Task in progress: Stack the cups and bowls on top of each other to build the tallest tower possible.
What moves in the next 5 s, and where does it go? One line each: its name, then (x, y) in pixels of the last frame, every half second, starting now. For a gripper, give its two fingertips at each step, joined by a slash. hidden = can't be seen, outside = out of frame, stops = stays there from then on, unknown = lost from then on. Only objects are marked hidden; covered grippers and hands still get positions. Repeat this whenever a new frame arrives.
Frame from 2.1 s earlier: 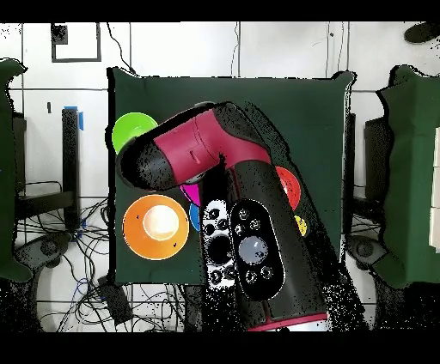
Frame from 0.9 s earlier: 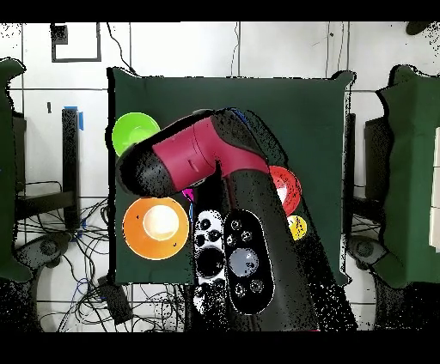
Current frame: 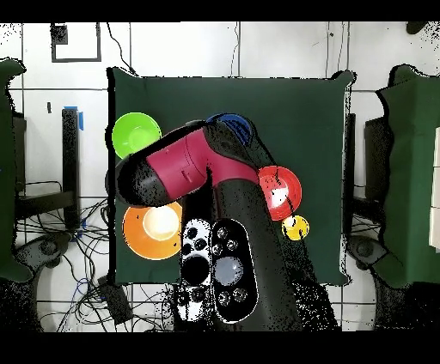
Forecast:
small dark blue bowl: (230, 134) (230, 134) (232, 133) (232, 130) (229, 132) (227, 130) (225, 128) (223, 132) (223, 137) (226, 141) (228, 143)
gripper: (206, 143)/(206, 143) (205, 142)/(205, 142) (207, 141)/(207, 141) (207, 139)/(207, 139) (203, 140)/(203, 140) (202, 138)/(202, 138) (199, 137)/(199, 137) (201, 140)/(201, 140) (199, 146)/(199, 146) (201, 149)/(201, 149) (205, 150)/(205, 150)

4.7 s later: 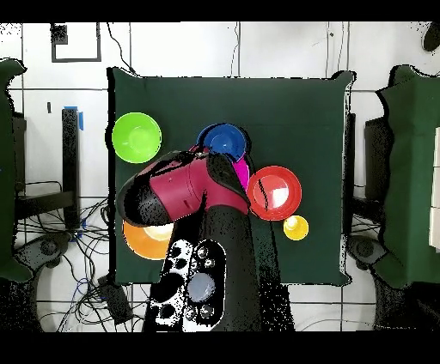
small dark blue bowl: (226, 143) (228, 143) (228, 143) (226, 145) (225, 145) (221, 143) (209, 138) (192, 117) (174, 117) (173, 120) (171, 115)
red cup: hidden hidden hidden hidden hidden hidden (222, 134) (224, 134) (235, 136) (242, 137) (246, 137)
gripper: (202, 150)/(202, 150) (205, 150)/(205, 150) (202, 149)/(202, 149) (201, 151)/(201, 151) (200, 152)/(200, 152) (197, 149)/(199, 148) (189, 147)/(204, 144) stops

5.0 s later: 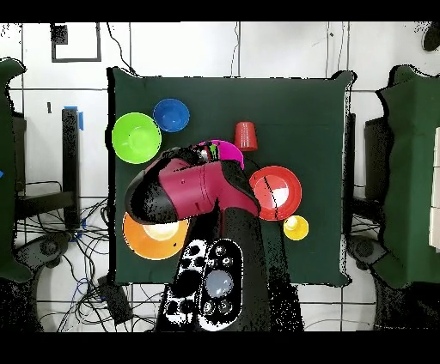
red cup: (246, 137) (245, 137) (241, 137) (235, 136) (232, 136) (232, 136) (234, 136) (235, 136) hidden hidden (234, 136)
gripper: (191, 146)/(206, 143) (182, 138)/(198, 136) (176, 131)/(192, 129) (165, 125)/(181, 123) (150, 128)/(166, 126) (138, 124)/(154, 122) (134, 118)/(150, 116) (137, 112)/(153, 110) (147, 99)/(163, 96) (164, 93)/(180, 90) (181, 92)/(196, 89)

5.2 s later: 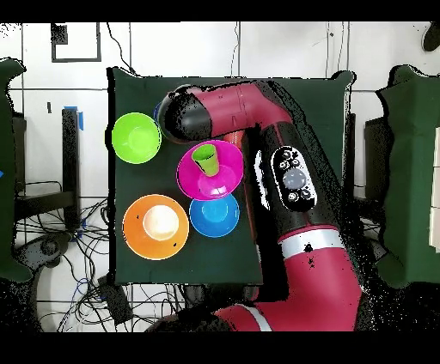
small dark blue bowl: (172, 116) (172, 116) (172, 116) (172, 116) (172, 116) (172, 116) (172, 116) (172, 116) (172, 116) (176, 117) (182, 119)
gripper: (188, 95)/(203, 92) (191, 97)/(206, 95) (188, 94)/(201, 91) (183, 96)/(197, 93) (180, 106)/(193, 103) (173, 114)/(186, 110) (173, 114)/(185, 110) (175, 111)/(188, 108) (182, 111)/(194, 108) (186, 117)/(198, 113) (187, 123)/(199, 120)

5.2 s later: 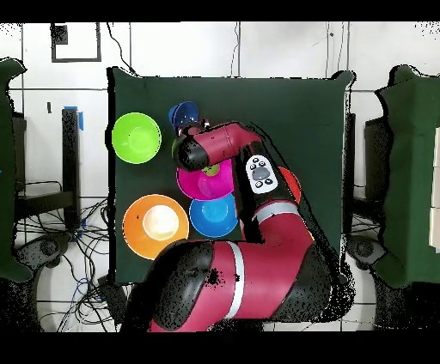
small dark blue bowl: (185, 119) (183, 122) (183, 121) (182, 120) (181, 119) (178, 118) (176, 118) (175, 117) (175, 117) (168, 115) (148, 99)
gripper: (187, 124)/(199, 121) (185, 125)/(197, 121) (185, 123)/(197, 120) (182, 114)/(195, 111) (176, 109)/(188, 106) (172, 107)/(185, 104) (169, 107)/(182, 104) (169, 107)/(182, 104) (169, 107)/(182, 103) (177, 106)/(178, 105) (177, 109)/(177, 109)

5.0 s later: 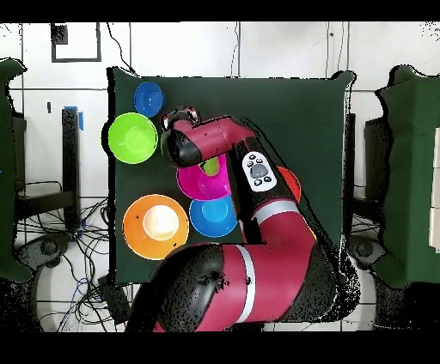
small dark blue bowl: (148, 99) (157, 100) (157, 100) (157, 100) (157, 100) (157, 100) (158, 103) (162, 110) (157, 102) (154, 99) (154, 99)
gripper: (177, 109)/(177, 109) (176, 108)/(176, 108) (176, 102)/(176, 102) (171, 98)/(184, 94) (167, 101)/(180, 97) (161, 107)/(173, 103) (163, 118)/(175, 113) (167, 121)/(178, 116) (167, 118)/(179, 114) (167, 109)/(180, 105) (165, 106)/(178, 102)

